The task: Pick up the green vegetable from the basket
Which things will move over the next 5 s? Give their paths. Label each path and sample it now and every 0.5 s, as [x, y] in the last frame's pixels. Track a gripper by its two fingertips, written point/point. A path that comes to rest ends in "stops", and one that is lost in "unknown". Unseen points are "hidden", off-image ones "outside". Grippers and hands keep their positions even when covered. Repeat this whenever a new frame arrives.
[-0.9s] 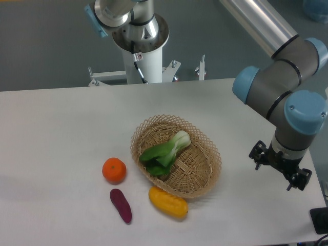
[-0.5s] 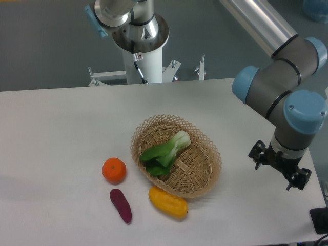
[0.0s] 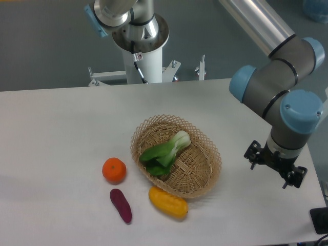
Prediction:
green bok choy: [164, 153] [164, 153] [164, 153] [164, 153] [164, 153] [164, 153] [164, 153] [164, 154] [172, 160] [195, 172] [221, 183]
gripper: [284, 186]/[255, 168] [265, 175]/[237, 159] [232, 161]/[207, 145] [205, 156]/[184, 139] [187, 154]/[168, 136] [184, 152]/[165, 134] [183, 153]/[165, 136] [179, 152]/[168, 144] [182, 152]/[176, 147] [207, 162]/[200, 158] [234, 176]/[226, 171]

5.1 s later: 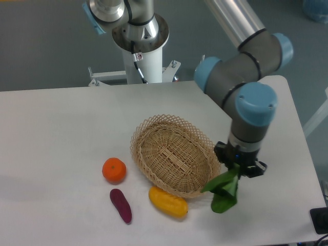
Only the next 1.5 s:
green bok choy: [227, 186] [249, 189] [253, 189] [255, 189]
gripper: [240, 177]/[231, 172] [261, 178]/[253, 174] [266, 178]/[257, 173] [267, 178]/[258, 173]

